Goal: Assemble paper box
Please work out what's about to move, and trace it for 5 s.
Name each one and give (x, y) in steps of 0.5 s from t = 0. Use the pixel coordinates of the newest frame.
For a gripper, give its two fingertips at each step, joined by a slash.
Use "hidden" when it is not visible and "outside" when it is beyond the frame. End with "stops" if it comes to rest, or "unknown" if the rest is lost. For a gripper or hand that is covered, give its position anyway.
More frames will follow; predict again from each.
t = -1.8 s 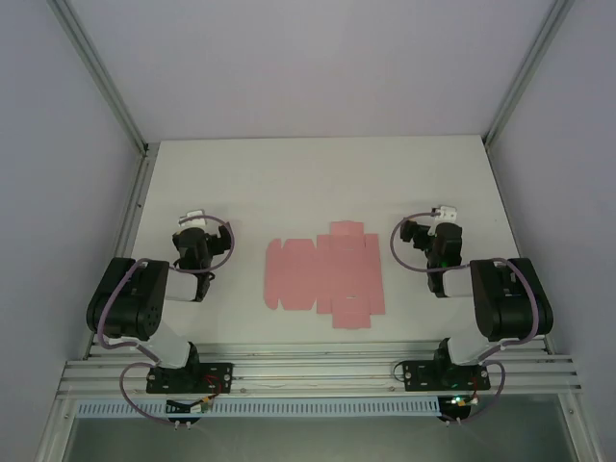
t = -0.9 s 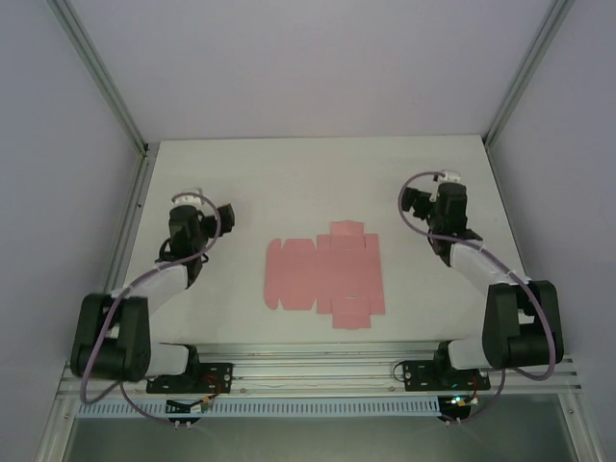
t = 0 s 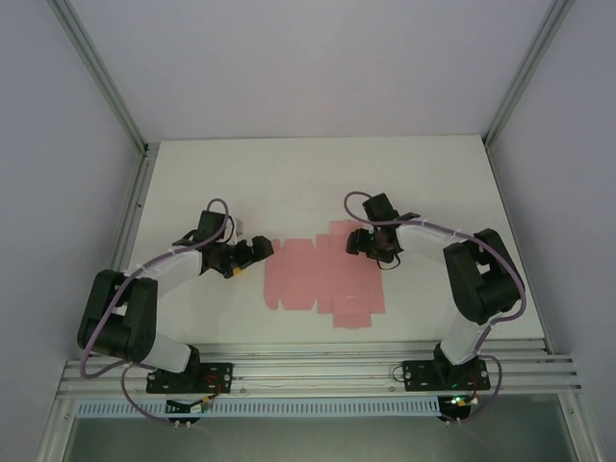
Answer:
pink paper box blank: (325, 274) (321, 267) (321, 263) (322, 261) (322, 252) (322, 236) (324, 221) (328, 224) (328, 255) (322, 275) (319, 273)
robot's left gripper: (247, 263)/(273, 253) (255, 267)/(277, 257) (275, 261)/(293, 252) (292, 249)/(293, 249) (291, 243)/(292, 243) (284, 232)/(285, 233) (272, 234)/(275, 236) (202, 232)/(236, 222) (202, 233)/(236, 224) (221, 228)/(254, 224) (251, 211)/(278, 214)
robot's right gripper: (354, 249)/(375, 254) (349, 242)/(369, 248) (348, 239)/(367, 245) (346, 238)/(366, 244) (367, 239)/(392, 245) (376, 252)/(384, 249) (374, 238)/(374, 238) (358, 228)/(358, 228) (359, 226)/(359, 226) (342, 229)/(342, 229) (339, 229)/(339, 229)

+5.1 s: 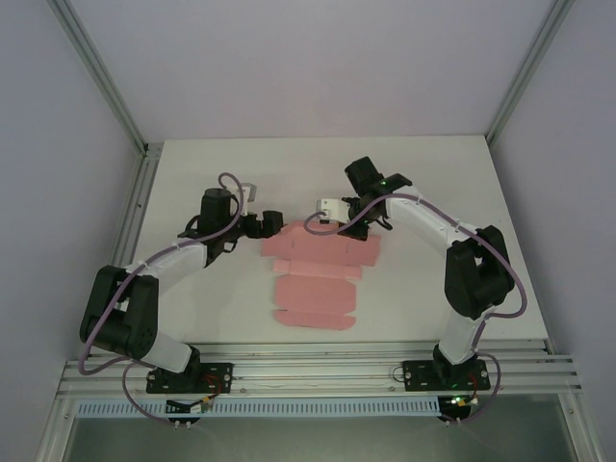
pink paper box blank: (319, 272) (318, 275) (314, 269) (311, 262) (306, 262) (302, 255) (300, 255) (299, 257) (300, 258) stops
robot's left gripper: (256, 212)/(283, 217) (271, 215)/(297, 227) (275, 210)/(306, 217) (273, 210)/(308, 208) (254, 215)/(290, 213) (194, 254)/(223, 237) (216, 260)/(243, 244) (233, 251)/(258, 239) (251, 250)/(274, 243) (257, 244)/(287, 248) (261, 241)/(291, 248)

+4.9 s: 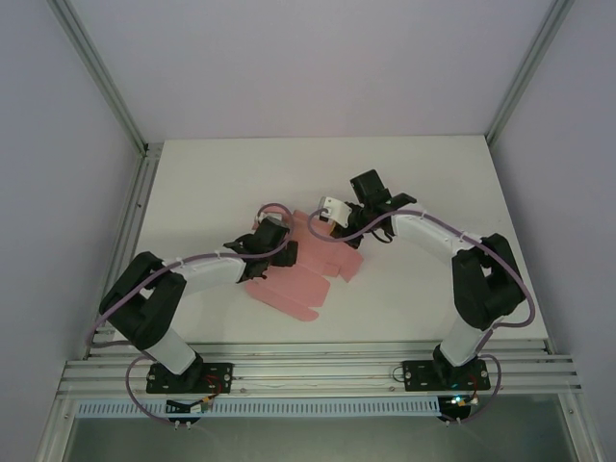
pink paper box blank: (301, 262) (303, 263) (303, 250) (305, 241) (309, 242) (314, 243) (312, 244) (312, 244) (312, 244) (317, 246) (320, 248)
robot's left gripper: (261, 241)/(291, 248) (260, 239)/(291, 247) (241, 234)/(275, 237) (214, 246)/(245, 239) (214, 251)/(245, 243) (209, 252)/(240, 242) (202, 239)/(231, 224) (214, 212)/(241, 198) (234, 215)/(260, 205) (257, 223)/(280, 220) (268, 221)/(290, 225)
robot's right gripper: (331, 232)/(331, 231) (332, 232)/(332, 231) (330, 220)/(330, 220) (331, 206)/(331, 205) (332, 202)/(332, 202) (330, 207)/(330, 207) (327, 210)/(327, 210) stops

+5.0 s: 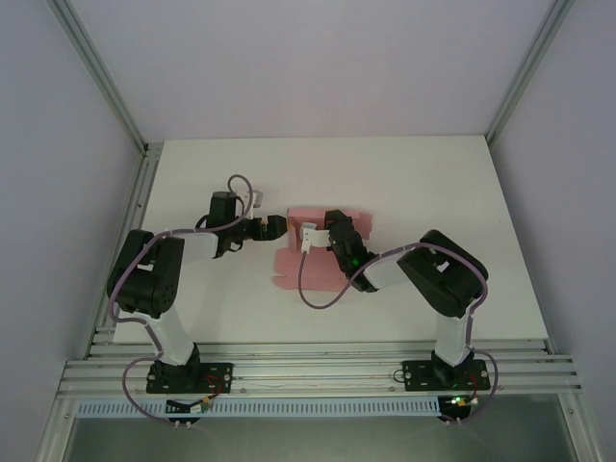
robot's left gripper: (268, 221)/(290, 225) (280, 233)/(299, 241) (275, 232)/(296, 241) (219, 217)/(249, 211) (268, 225)/(284, 228) (283, 229)/(294, 233) (283, 231)/(295, 236) (290, 226)/(300, 230) (289, 227)/(290, 227) (285, 226)/(287, 226) (283, 226)/(284, 226)
robot's right gripper: (331, 212)/(331, 212) (332, 212)/(332, 212) (332, 213)/(332, 213) (332, 214)/(332, 213) (332, 214)/(332, 213) (332, 214)/(332, 214) (333, 219)/(333, 218) (330, 223)/(330, 223) stops

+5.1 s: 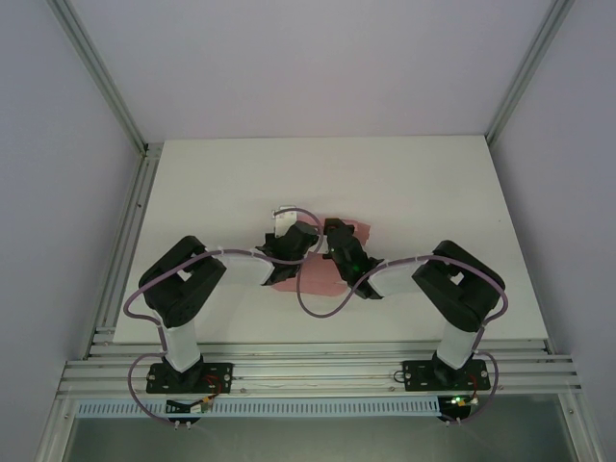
pink paper box blank: (317, 253) (317, 254) (314, 247) (314, 245) (316, 252) (316, 256) (315, 257) (314, 241) (305, 227) (302, 222) (303, 222)
robot's left gripper: (282, 226)/(284, 226) (282, 227)/(284, 227) (278, 225)/(280, 225) (280, 220)/(282, 220) (290, 222)/(292, 222) (294, 224)/(296, 224) (299, 229)/(301, 229) (293, 221)/(294, 221) (273, 209)/(275, 209) stops
robot's right gripper: (328, 221)/(328, 221) (328, 220)/(328, 220) (329, 226)/(332, 216) (348, 191)/(385, 169) (346, 212)/(380, 193) (342, 223)/(373, 203) (331, 229)/(359, 206) (347, 215)/(381, 194) (390, 217)/(416, 225) (355, 200)/(359, 211) (346, 196)/(346, 203)

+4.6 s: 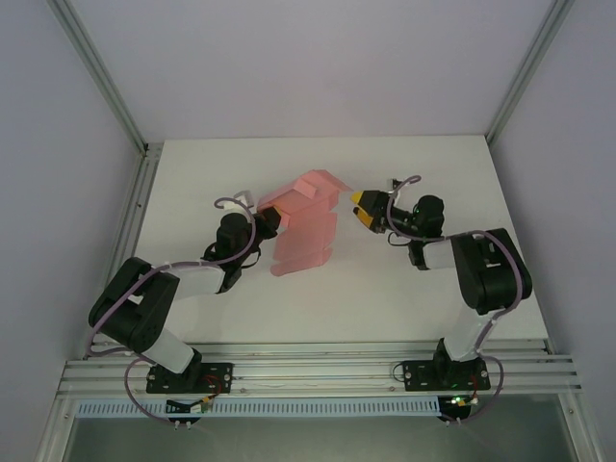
pink paper box blank: (302, 221) (304, 222) (305, 222) (305, 228) (305, 233) (306, 242) (305, 247) (304, 247) (301, 247) (300, 243) (301, 238)
robot's left gripper: (277, 207)/(278, 207) (278, 208)/(279, 208) (280, 208)/(281, 208) (280, 207)/(281, 207) (278, 209)/(280, 209) (280, 215)/(282, 215) stops
robot's right gripper: (352, 197)/(354, 208) (344, 197)/(344, 204) (327, 203)/(331, 209) (320, 207)/(335, 211) (331, 215)/(353, 215) (375, 208)/(407, 205) (362, 208)/(380, 200) (342, 222)/(355, 212) (329, 226)/(342, 217) (319, 233)/(333, 223) (324, 225)/(339, 214)

